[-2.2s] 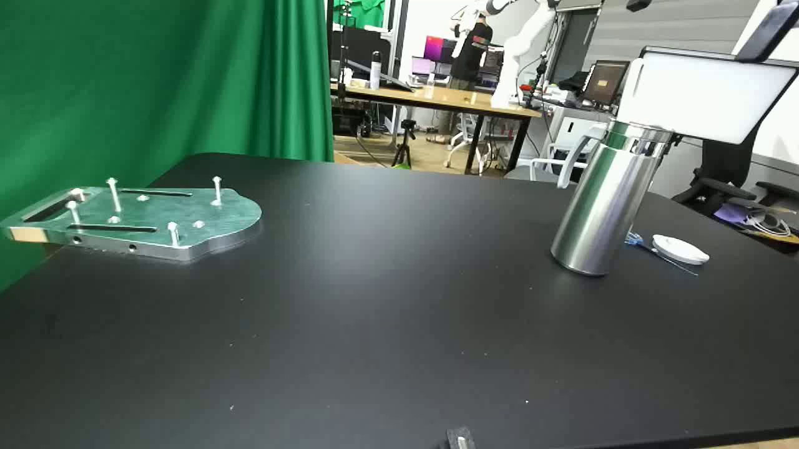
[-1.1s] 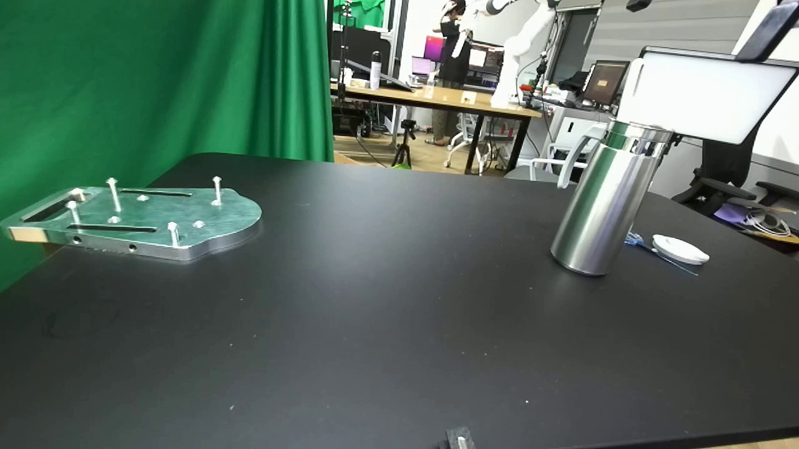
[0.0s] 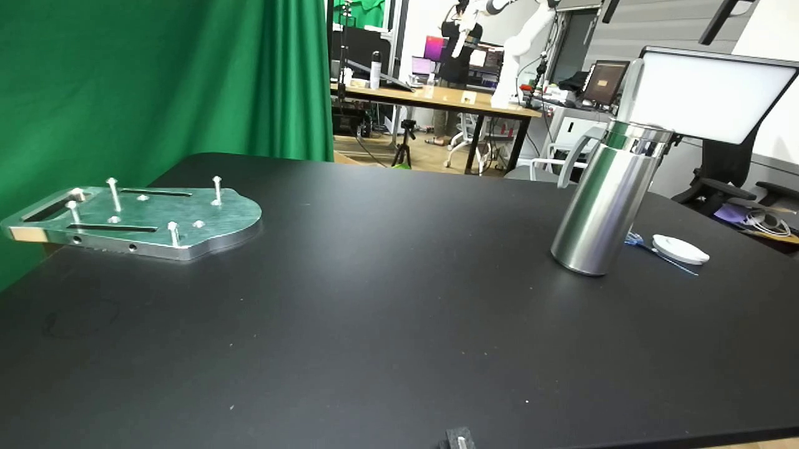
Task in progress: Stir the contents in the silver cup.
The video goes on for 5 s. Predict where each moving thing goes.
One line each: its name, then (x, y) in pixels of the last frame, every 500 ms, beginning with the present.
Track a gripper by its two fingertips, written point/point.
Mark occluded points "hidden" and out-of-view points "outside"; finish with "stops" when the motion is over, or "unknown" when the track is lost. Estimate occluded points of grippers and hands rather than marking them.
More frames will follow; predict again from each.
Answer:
gripper: (698, 42)/(608, 22) (681, 41)/(601, 35) (671, 54)/(602, 47) (669, 71)/(610, 62) (667, 72)/(608, 62) (665, 79)/(606, 70) (667, 98)/(608, 91) (652, 108)/(622, 105) (647, 104)/(638, 103) (662, 103)/(633, 100) (675, 95)/(615, 90)

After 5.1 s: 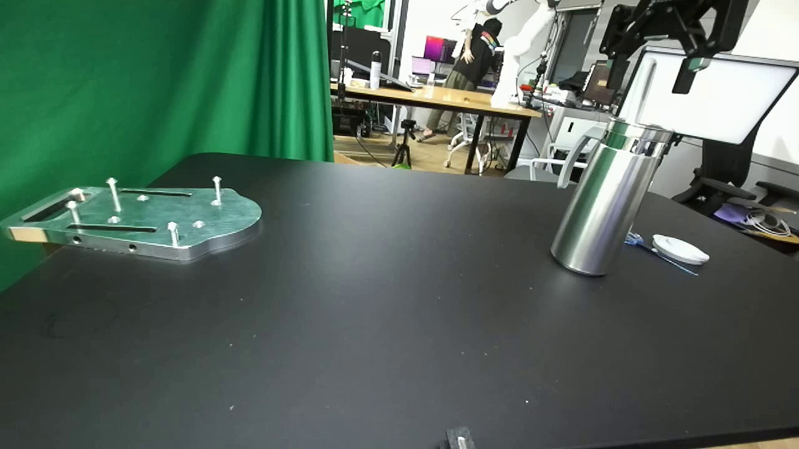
white stirring utensil: (628, 125) (627, 123) (627, 121) (641, 100) (656, 79) (658, 91) (651, 125) (660, 109) (675, 76) (680, 69) (675, 91)
gripper: (675, 94)/(613, 89) (655, 101)/(617, 97) (641, 95)/(631, 94) (658, 59)/(648, 58) (678, 28)/(667, 27) (689, 65)/(678, 63) (666, 110)/(656, 108) (663, 98)/(654, 96) (703, 36)/(691, 35) outside (705, 57)/(694, 55)

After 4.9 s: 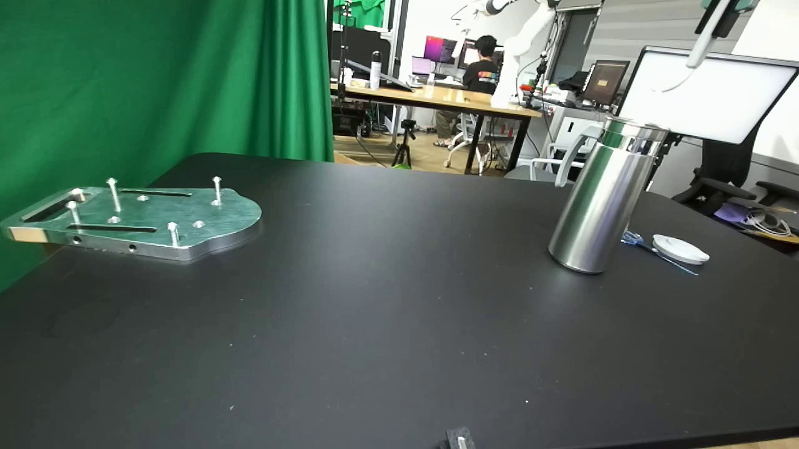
white stirring utensil: (680, 77) (661, 126) (652, 128) (661, 82) (663, 67) (656, 97) (651, 102) (653, 90) (662, 68) (656, 85) (644, 107)
gripper: (715, 37)/(703, 35) (679, 102)/(669, 99) (667, 101)/(658, 99) (692, 39)/(680, 37) (706, 8)/(694, 6) (677, 80)/(666, 78) (664, 100)/(655, 98) (680, 53)/(670, 52) (704, 14)/(693, 13) (680, 60)/(670, 58) (651, 109)/(642, 108)

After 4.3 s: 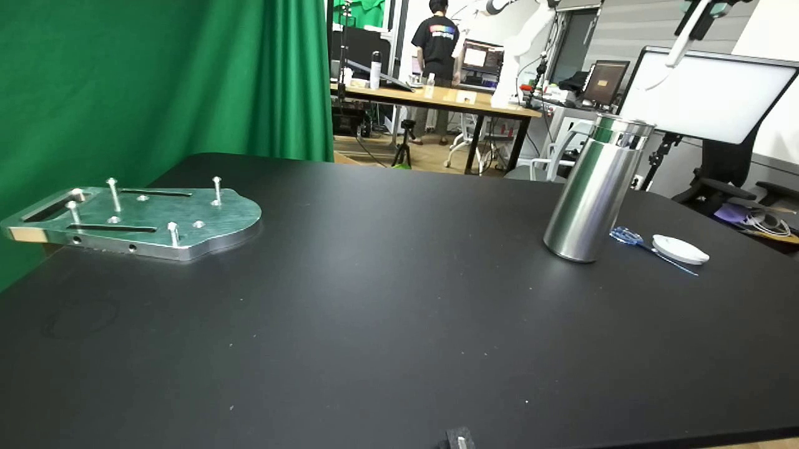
white stirring utensil: (660, 77) (648, 100) (636, 122) (640, 104) (648, 79) (644, 90) (633, 118) (640, 87) (652, 54) (661, 42) (653, 91)
gripper: (692, 39)/(681, 38) (659, 99)/(650, 97) (649, 102)/(640, 101) (666, 44)/(656, 43) (690, 1)/outside (670, 54)/(660, 54) (649, 101)/(639, 100) (664, 52)/(653, 51) outside outside (679, 52)/(668, 52)

